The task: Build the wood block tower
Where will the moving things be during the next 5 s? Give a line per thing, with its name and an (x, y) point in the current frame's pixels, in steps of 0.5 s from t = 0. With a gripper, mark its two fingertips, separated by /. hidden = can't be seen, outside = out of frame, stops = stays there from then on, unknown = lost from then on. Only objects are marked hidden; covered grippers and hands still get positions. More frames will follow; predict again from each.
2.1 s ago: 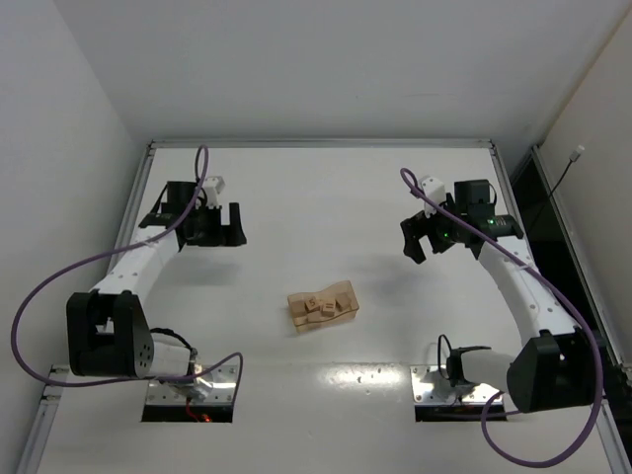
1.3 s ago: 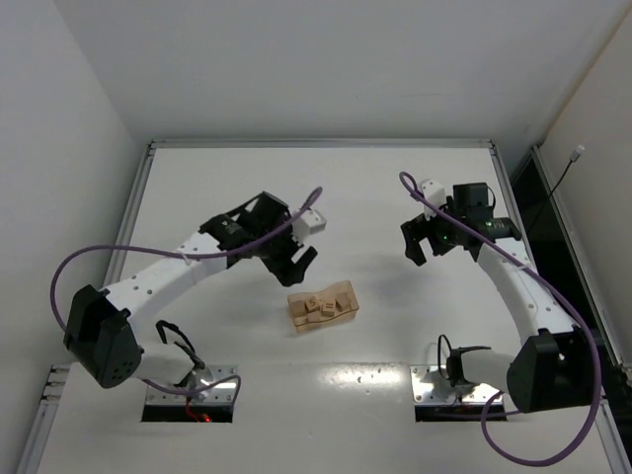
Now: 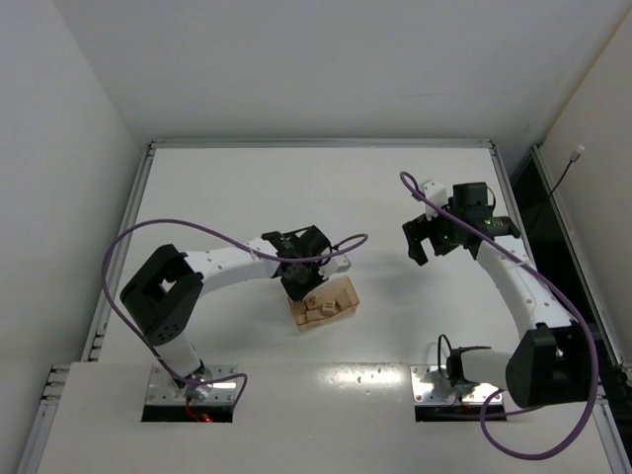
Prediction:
translucent amber plastic box: (324, 304) (309, 256) (288, 221) (306, 243) (302, 230) (287, 200) (299, 205) (321, 209) (333, 181) (338, 119) (360, 113)
wooden cube with letter D: (329, 307) (312, 261) hidden hidden hidden hidden hidden hidden hidden hidden hidden
small wooden cube: (343, 301) (322, 249) (293, 217) (320, 241) (335, 245) hidden hidden hidden hidden hidden hidden
small wooden cube: (312, 302) hidden hidden hidden hidden (305, 288) hidden hidden hidden hidden (305, 288)
long wooden block: (317, 315) (303, 271) hidden hidden hidden (324, 276) hidden hidden hidden hidden (324, 276)
robot's left gripper: (301, 299)/(301, 299) (283, 256)/(283, 256) (267, 231)/(267, 231) (292, 250)/(292, 250) (296, 233)/(296, 233) (277, 197)/(277, 197) (287, 207)/(287, 207) (307, 215)/(307, 215) (311, 189)/(311, 189) (301, 132)/(301, 132) (323, 137)/(323, 137)
robot's right gripper: (409, 254)/(436, 237) (410, 253)/(437, 237) (420, 248)/(450, 233) (437, 241)/(471, 230) (439, 241)/(474, 231) (436, 243)/(469, 234) (432, 246)/(464, 237) (430, 246)/(462, 237) (425, 245)/(455, 236) (414, 246)/(441, 237) (412, 245)/(437, 237)

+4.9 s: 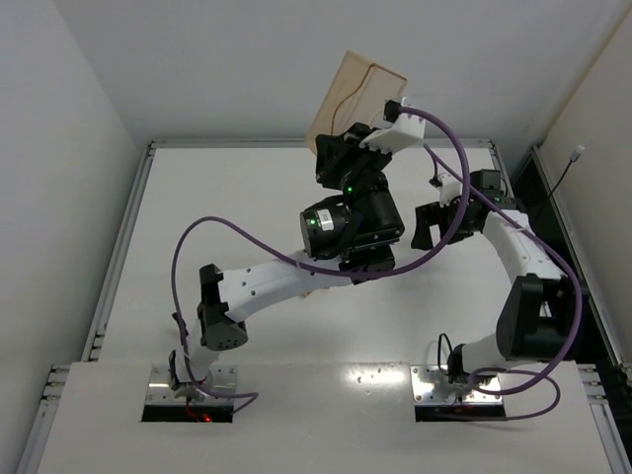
translucent amber plastic box: (355, 108) (380, 138) (355, 131) (320, 101) (300, 92) (282, 84) (289, 79) (163, 64) (133, 58) (278, 92) (304, 112)
robot's left gripper: (322, 135)/(322, 135) (339, 164)/(339, 164) (308, 145)/(308, 145) (277, 134)/(277, 134) (271, 130)/(271, 130) (254, 123)/(254, 123) (253, 124)/(253, 124) (127, 80)/(127, 80) (153, 101)/(153, 101) (247, 126)/(247, 126) (276, 100)/(276, 100)
robot's right gripper: (412, 245)/(437, 236) (408, 246)/(432, 238) (405, 246)/(429, 238) (403, 246)/(426, 237) (399, 244)/(421, 234) stops

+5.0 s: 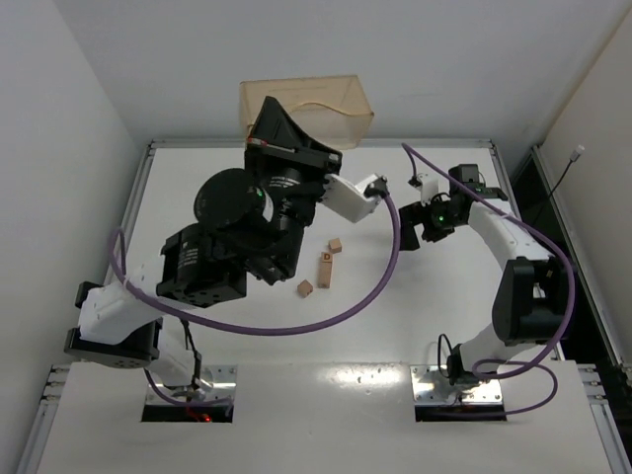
translucent amber plastic box: (306, 114) (278, 131) (271, 155) (258, 138) (217, 131) (194, 154) (180, 188) (175, 194) stops
robot's left gripper: (280, 102)/(280, 102) (286, 120)/(286, 120) (250, 134)/(250, 134) (240, 143)/(240, 143) (209, 151)/(209, 151) (161, 175)/(161, 175) (169, 188)/(171, 187) (167, 164)/(188, 159) (253, 216)/(275, 225) (273, 223)/(273, 223) (317, 253)/(317, 253)
robot's right gripper: (397, 248)/(419, 237) (398, 249)/(420, 238) (398, 251)/(420, 240) (398, 255)/(419, 244) (397, 256)/(419, 246) (397, 258)/(418, 248) (396, 257)/(417, 248) (396, 258)/(417, 248) (384, 247)/(404, 230) (364, 232)/(364, 232) (401, 220)/(425, 210)

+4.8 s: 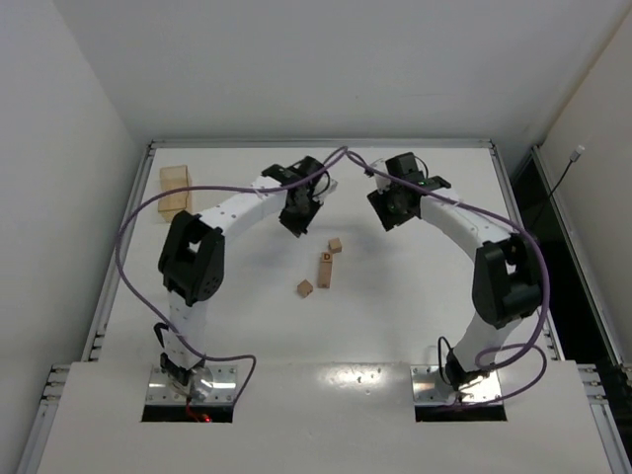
wooden cube with letter D: (327, 258) (331, 259) (332, 259) (333, 260) (333, 260) (346, 272) (353, 278) stops
long wooden block: (324, 276) (325, 276) (325, 276) (325, 276) (325, 277) (324, 284) stops
robot's left gripper: (301, 237)/(301, 237) (336, 262)/(336, 262) (358, 278)/(358, 278) (324, 230)/(324, 230) (322, 255)/(322, 255) (341, 285)/(341, 285) (345, 237)/(355, 246) (325, 234)/(340, 244) (334, 238)/(348, 246) (330, 243)/(343, 251) (334, 246)/(343, 251)
robot's right gripper: (385, 224)/(395, 218) (432, 209)/(459, 204) (436, 221)/(462, 217) (435, 221)/(461, 217) (437, 221)/(463, 217) (439, 221)/(465, 218) (424, 222)/(452, 218) (412, 229)/(437, 224) stops

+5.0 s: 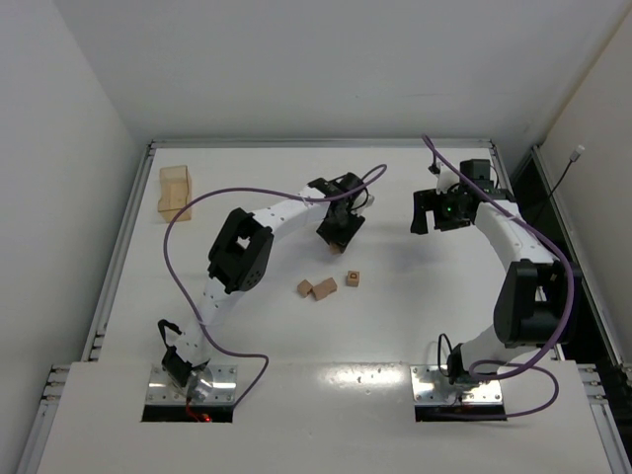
wooden cube with letter D: (353, 278) (353, 278) (353, 278) (353, 278) (353, 278) (353, 278) (353, 278) hidden (350, 254) (343, 242) (331, 242)
robot's left gripper: (334, 246)/(343, 251) (332, 248)/(339, 254) (325, 247)/(336, 258) (323, 241)/(340, 256) (299, 166)/(331, 180) (219, 195)/(249, 191) (223, 200)/(253, 195) (222, 201)/(251, 196) (216, 212)/(247, 207) (200, 200)/(235, 194) (199, 204)/(234, 198)
robot's right gripper: (412, 230)/(437, 225) (412, 230)/(437, 225) (412, 230)/(437, 226) (411, 231)/(436, 226) (384, 249)/(402, 236) (357, 273)/(362, 255) (353, 287)/(354, 270) (350, 283)/(350, 280) (348, 265)/(352, 261) (335, 234)/(342, 233) (324, 243)/(331, 242)

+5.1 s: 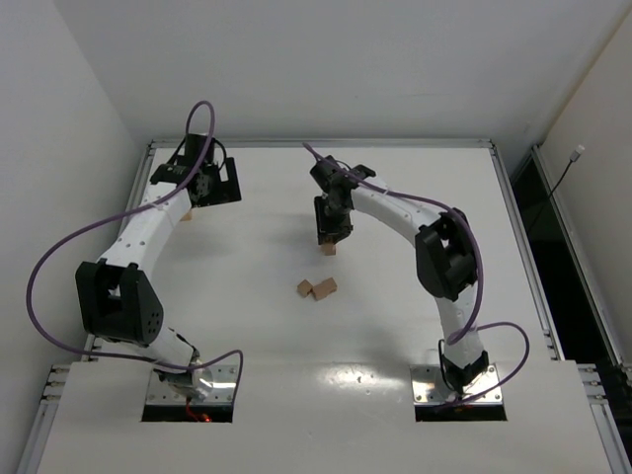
robot's left gripper: (200, 205)/(235, 199) (202, 205)/(236, 200) (205, 206)/(239, 201) (206, 207)/(240, 202) (207, 206)/(240, 201) (207, 206)/(241, 201) (208, 205)/(241, 200) (206, 205)/(240, 200) (208, 206)/(241, 201) (213, 206)/(246, 204) (216, 206)/(249, 204)
robot's right gripper: (322, 243)/(329, 243) (327, 239)/(334, 239) (329, 239)/(336, 238) (328, 241)/(334, 241) (324, 242)/(333, 242) (319, 242)/(337, 241) (319, 247)/(337, 245) (326, 247)/(334, 246) (316, 251)/(341, 246) (334, 257)/(349, 230) (342, 243)/(334, 214)

